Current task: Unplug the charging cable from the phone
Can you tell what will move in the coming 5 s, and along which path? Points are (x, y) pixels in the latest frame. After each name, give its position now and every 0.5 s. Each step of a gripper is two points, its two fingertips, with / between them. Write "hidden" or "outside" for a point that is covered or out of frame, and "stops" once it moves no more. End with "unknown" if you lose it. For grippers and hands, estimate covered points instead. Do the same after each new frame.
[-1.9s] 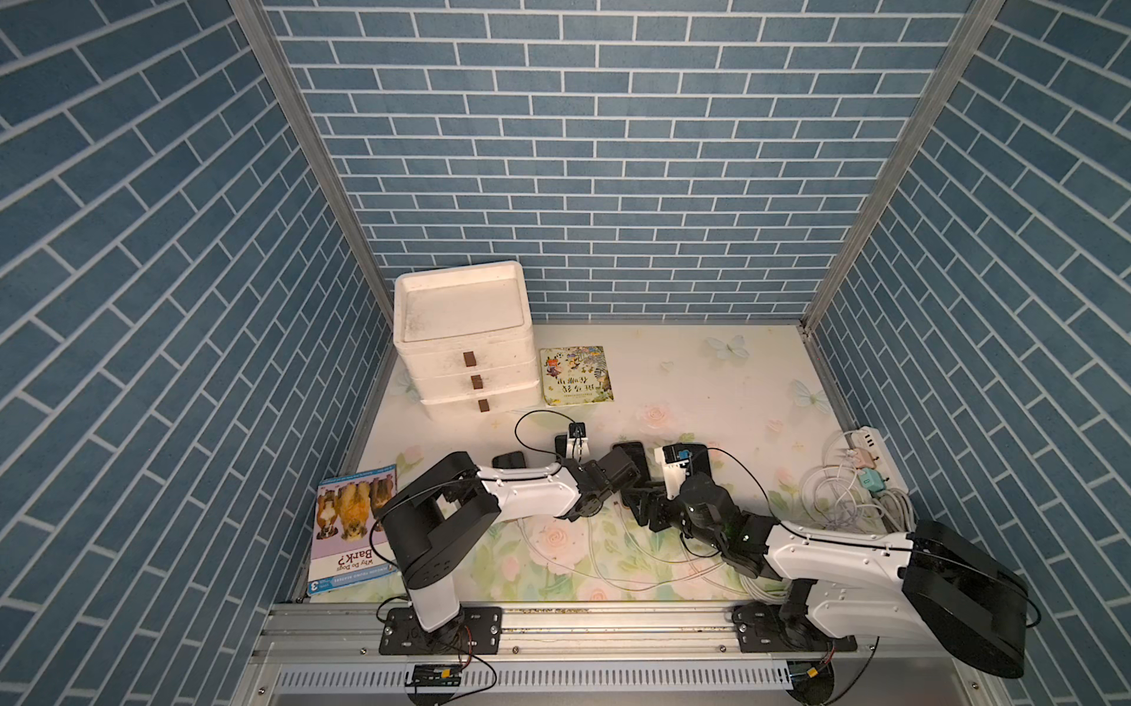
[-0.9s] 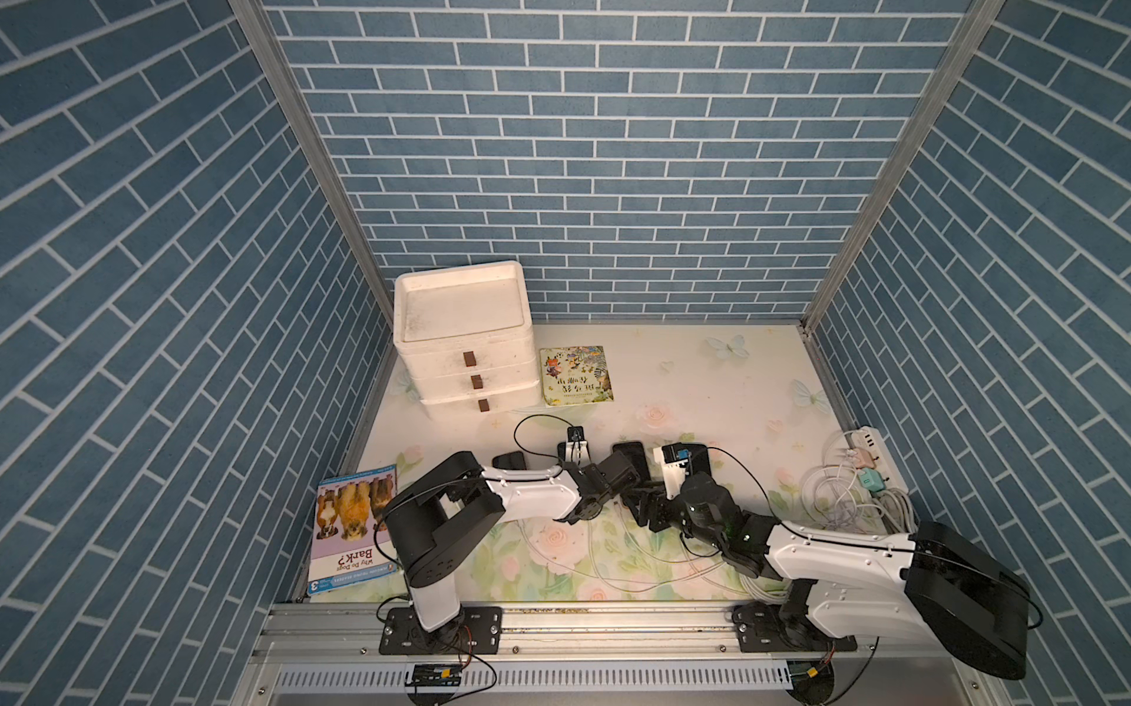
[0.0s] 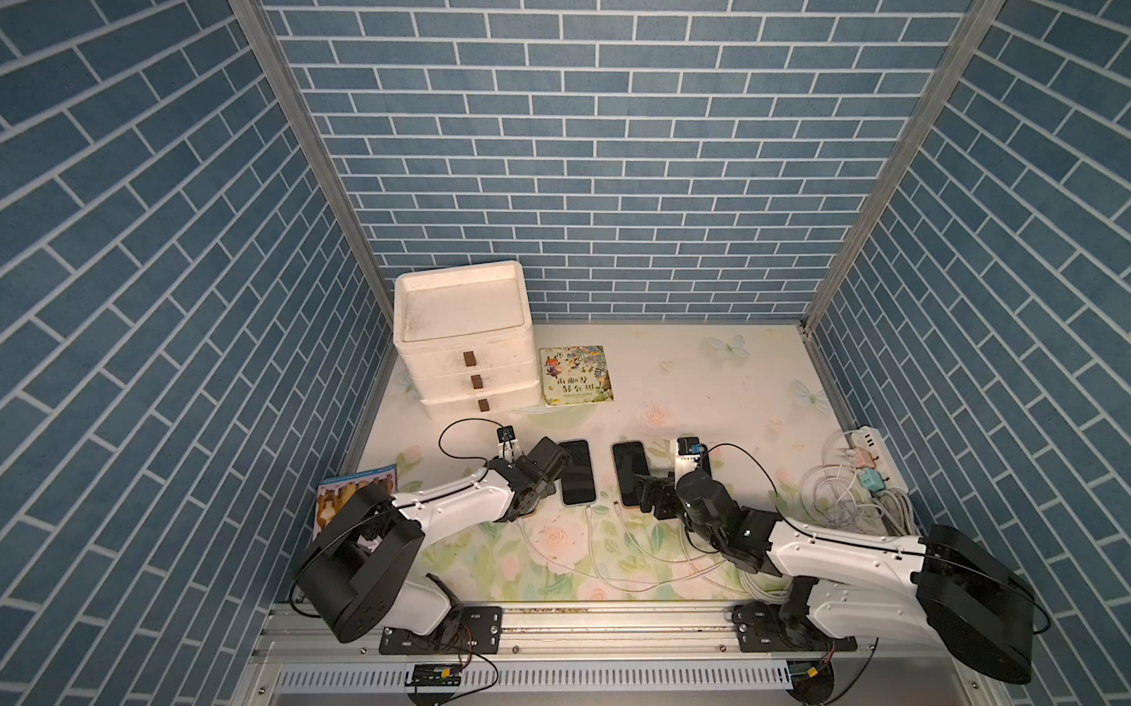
black phone with pink case: (512, 485) (512, 485) (512, 485) (512, 485) (512, 484) (515, 478) (521, 464) (523, 457) stops
robot's left gripper: (492, 488)/(536, 476) (496, 491)/(535, 481) (498, 490)/(536, 480) (495, 493)/(532, 484) (497, 491)/(531, 481) (499, 487)/(533, 477) (502, 474)/(536, 462) (502, 466)/(536, 454) stops
robot's right gripper: (635, 477)/(668, 475) (635, 480)/(667, 477) (631, 477)/(663, 474) (630, 476)/(661, 474) (628, 478)/(659, 475) (581, 497)/(611, 485) (559, 514)/(583, 499) (546, 521)/(566, 505) (546, 521)/(562, 507) (533, 516)/(546, 505) (536, 522)/(546, 514)

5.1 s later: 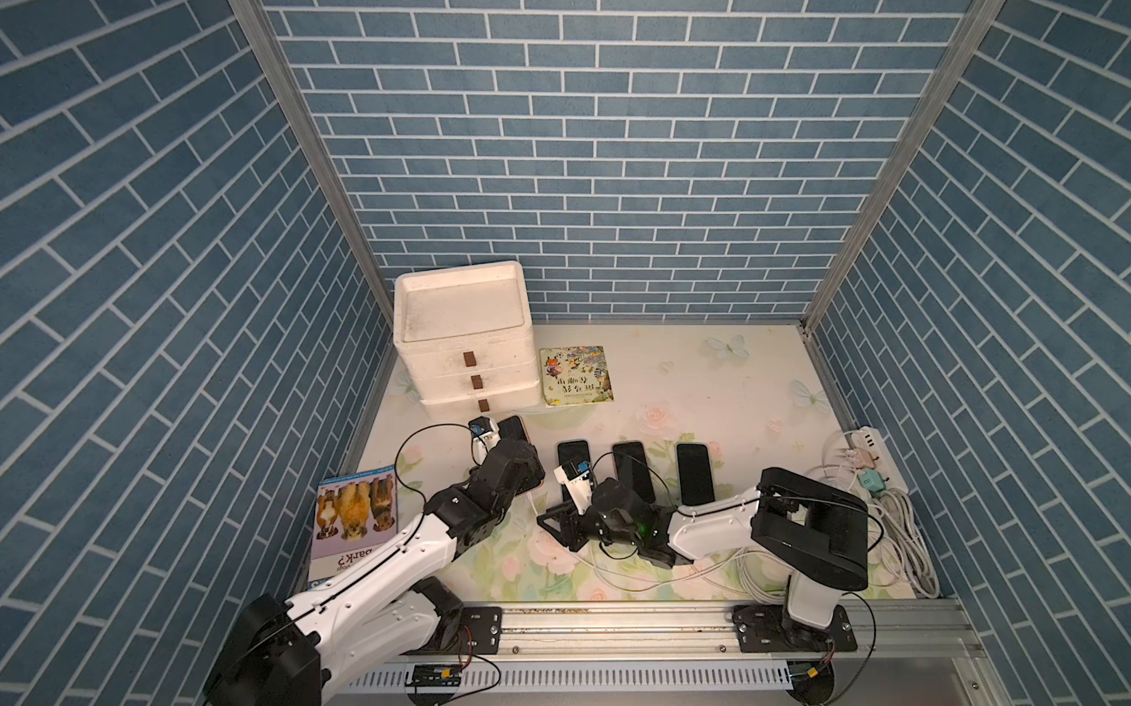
black phone with pink case: (521, 452) (521, 452) (521, 452) (521, 452) (518, 448) (511, 448) (505, 456) (506, 469) (507, 485) (512, 490) (519, 487)
robot's left gripper: (501, 463)/(535, 449) (502, 462)/(535, 448) (502, 462)/(535, 448) (501, 462)/(535, 448) (499, 460)/(532, 445) (493, 459)/(526, 443) (484, 467)/(519, 451) (483, 486)/(518, 472) (480, 498)/(516, 486) (483, 501)/(518, 493) (501, 495)/(537, 489)
robot's right gripper: (536, 522)/(546, 515) (533, 519)/(540, 514) (535, 518)/(538, 516) (536, 518)/(538, 516) (535, 517)/(537, 516) (538, 524)/(540, 522) (534, 530)/(546, 521) (537, 511)/(555, 499) (576, 481)/(598, 472) (590, 478)/(613, 470) (595, 476)/(618, 467)

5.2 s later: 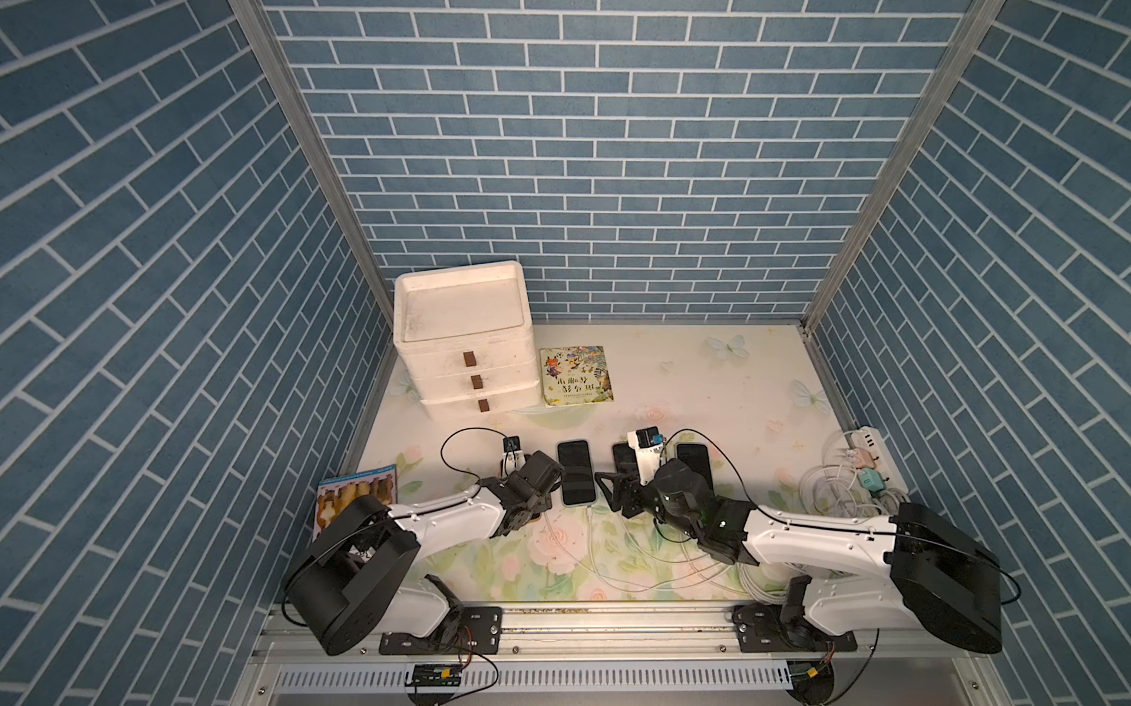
robot's left gripper: (504, 493)/(539, 488) (506, 491)/(541, 486) (501, 489)/(545, 483) (484, 442)/(531, 428) (433, 414)/(481, 395) (392, 439)/(435, 415) (416, 421)/(461, 406) stops
robot's right gripper: (596, 475)/(619, 467) (598, 475)/(623, 466) (598, 475)/(634, 463) (662, 431)/(703, 436) (743, 426)/(789, 441) (788, 439)/(832, 463) (803, 435)/(845, 461) (771, 420)/(816, 435) (745, 415)/(790, 417) stops

